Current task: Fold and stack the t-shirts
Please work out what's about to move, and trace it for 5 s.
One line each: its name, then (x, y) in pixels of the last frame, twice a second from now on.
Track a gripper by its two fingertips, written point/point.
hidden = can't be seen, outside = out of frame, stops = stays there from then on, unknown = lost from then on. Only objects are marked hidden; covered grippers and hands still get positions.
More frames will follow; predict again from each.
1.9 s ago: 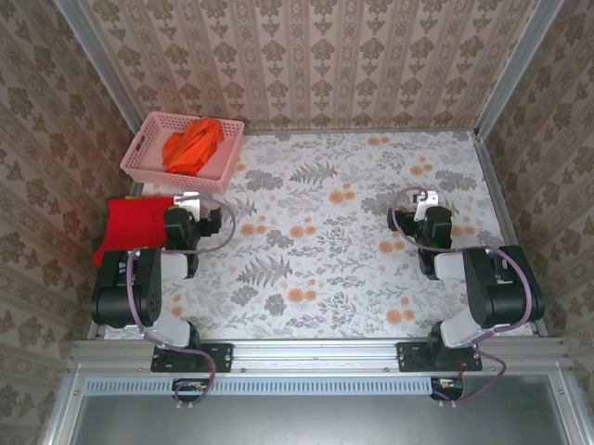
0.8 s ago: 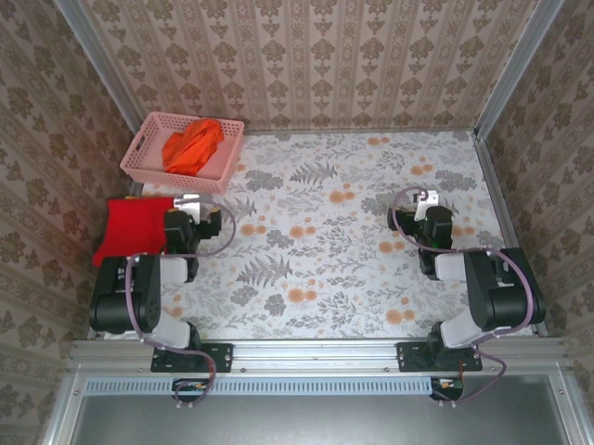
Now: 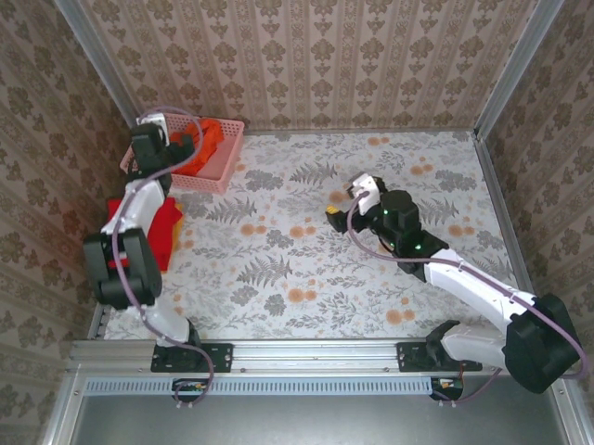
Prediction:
orange t-shirt: (192, 146) (192, 146) (196, 148) (209, 136) (241, 131) (304, 190) (313, 214) (313, 216) (325, 218) (367, 211) (373, 209)
robot's left gripper: (151, 145)/(184, 140) (172, 143)/(200, 137) (209, 138)/(209, 138) (195, 92)/(195, 92) (238, 55)/(238, 55) (278, 99)/(292, 101) (252, 173)/(281, 171) (269, 236)/(297, 233) (235, 216)/(265, 207) (227, 221)/(256, 211) (277, 221)/(296, 217)
robot's right gripper: (330, 205)/(359, 183) (319, 213)/(346, 188) (320, 213)/(348, 189) (321, 213)/(349, 189) (321, 213)/(350, 190) (331, 206)/(363, 185) (355, 210)/(388, 210) (350, 220)/(374, 224) (372, 219)/(372, 220) (410, 171)/(436, 179) (374, 233)/(401, 237)

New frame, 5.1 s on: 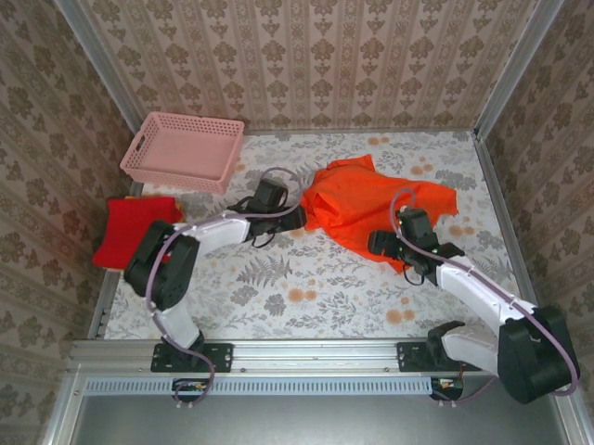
orange t-shirt: (373, 209) (372, 204) (372, 199) (357, 199) (345, 206) (350, 214) (348, 214) (348, 214) (348, 214) (348, 213) (349, 188)
robot's left gripper: (284, 221)/(301, 218) (310, 220)/(310, 220) (306, 217)/(306, 217) (278, 183)/(278, 184) (266, 192)/(266, 192) (274, 189)/(285, 189) (259, 209)/(282, 206) (268, 211)/(287, 208) (272, 223)/(286, 222) (279, 218)/(279, 218) (244, 167)/(244, 167)
robot's right gripper: (374, 239)/(401, 244) (388, 258)/(413, 268) (408, 248)/(408, 249) (448, 208)/(448, 208) (443, 225)/(443, 225) (433, 224)/(433, 224) (432, 220)/(433, 220) (430, 221)/(430, 222) (430, 220)/(430, 220) (430, 218)/(430, 218) (448, 186)/(448, 186)

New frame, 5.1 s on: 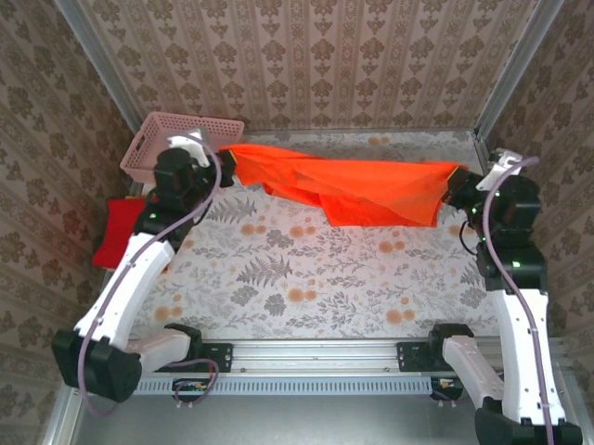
orange t-shirt: (349, 183) (341, 159) (333, 136) (327, 125) (327, 165) (327, 197) (324, 205) (320, 216) stops
robot's left gripper: (231, 154)/(231, 154) (199, 107)/(199, 107) (216, 89)/(216, 89) (214, 125)/(214, 125) (222, 232)/(246, 216) (261, 218)/(285, 207) (264, 234)/(287, 222) (240, 247)/(267, 232) (232, 284)/(245, 273) (246, 286)/(256, 277) (252, 292)/(262, 283)
robot's right gripper: (458, 170)/(458, 170) (489, 112)/(489, 112) (448, 87)/(448, 87) (456, 148)/(456, 148) (419, 226)/(449, 236) (389, 223)/(411, 232) (388, 221)/(410, 234) (392, 225)/(416, 238) stops

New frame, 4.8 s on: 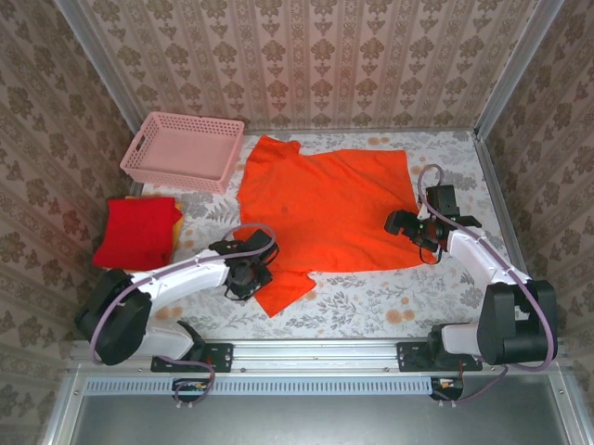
orange t-shirt: (320, 216) (320, 217) (319, 218) (316, 221) (316, 221) (320, 221) (324, 221) (329, 210) (330, 203) stops
robot's left gripper: (252, 290)/(262, 282) (248, 295)/(258, 287) (249, 295)/(249, 295) (249, 295)/(249, 295) (249, 295)/(249, 294) (249, 295)/(249, 294) (247, 279)/(247, 279) (246, 245)/(246, 245) (249, 216)/(249, 216) (255, 204)/(255, 204) (253, 203)/(253, 203)
robot's right gripper: (390, 226)/(415, 237) (389, 226)/(415, 236) (392, 225)/(418, 236) (419, 258)/(434, 269) (421, 264)/(428, 271) (425, 268)/(425, 268) (434, 262)/(434, 263) (438, 251)/(439, 251) (440, 239)/(440, 239) (439, 228)/(439, 228) (436, 219)/(436, 219)

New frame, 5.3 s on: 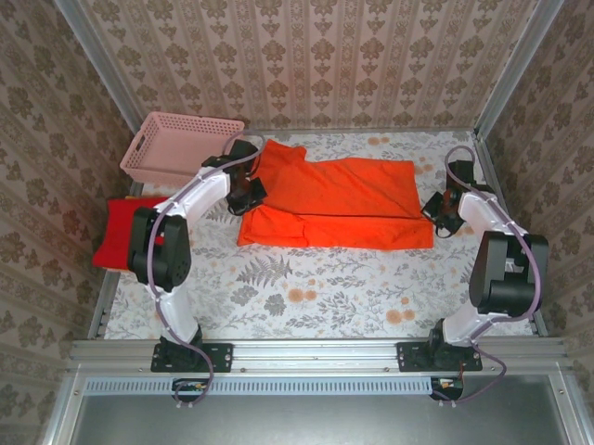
orange t-shirt: (332, 201) (331, 200) (331, 200) (331, 200) (331, 210) (330, 222) (329, 228) (333, 240) (335, 247) stops
robot's left gripper: (256, 206)/(256, 206) (252, 213)/(252, 213) (246, 214)/(259, 207) (250, 229)/(271, 214) (245, 246)/(265, 230) (243, 272)/(266, 257) (261, 231)/(285, 217) (264, 253)/(289, 239) (256, 209)/(283, 199) (250, 185)/(265, 188) (252, 192)/(263, 196)
robot's right gripper: (433, 220)/(433, 220) (427, 215)/(427, 215) (414, 202)/(431, 213) (391, 214)/(410, 223) (397, 223)/(414, 233) (399, 243)/(417, 255) (380, 213)/(399, 222) (388, 233)/(407, 243) (395, 225)/(415, 235) (394, 219)/(415, 230) (395, 219)/(416, 230)

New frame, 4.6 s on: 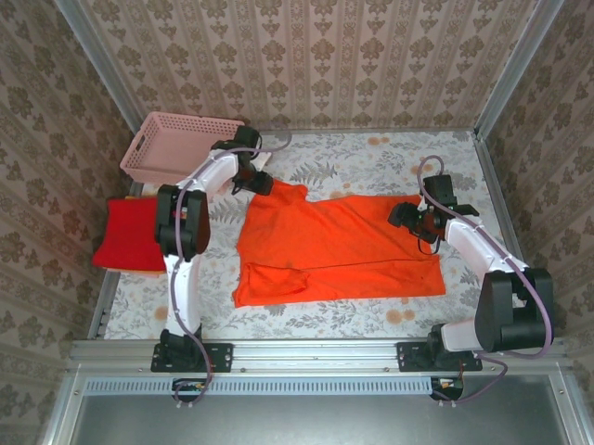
orange t-shirt: (335, 247) (335, 247) (335, 247) (335, 247) (335, 246) (334, 244) (334, 243) (334, 251) (334, 258) (335, 263) (337, 265)
robot's left gripper: (253, 187)/(266, 191) (253, 193)/(263, 197) (258, 197)/(259, 197) (264, 198)/(264, 198) (265, 196)/(265, 197) (265, 196)/(265, 196) (260, 179)/(260, 179) (264, 197)/(264, 197) (260, 217)/(260, 217) (253, 229)/(253, 229) (249, 241)/(249, 241)
robot's right gripper: (394, 219)/(415, 230) (395, 219)/(416, 229) (396, 219)/(417, 229) (412, 199)/(427, 207) (410, 192)/(421, 197) (414, 196)/(414, 196) (419, 190)/(419, 190) (426, 211)/(427, 211) (437, 233)/(437, 233) (444, 243)/(444, 243) (443, 253)/(443, 253)

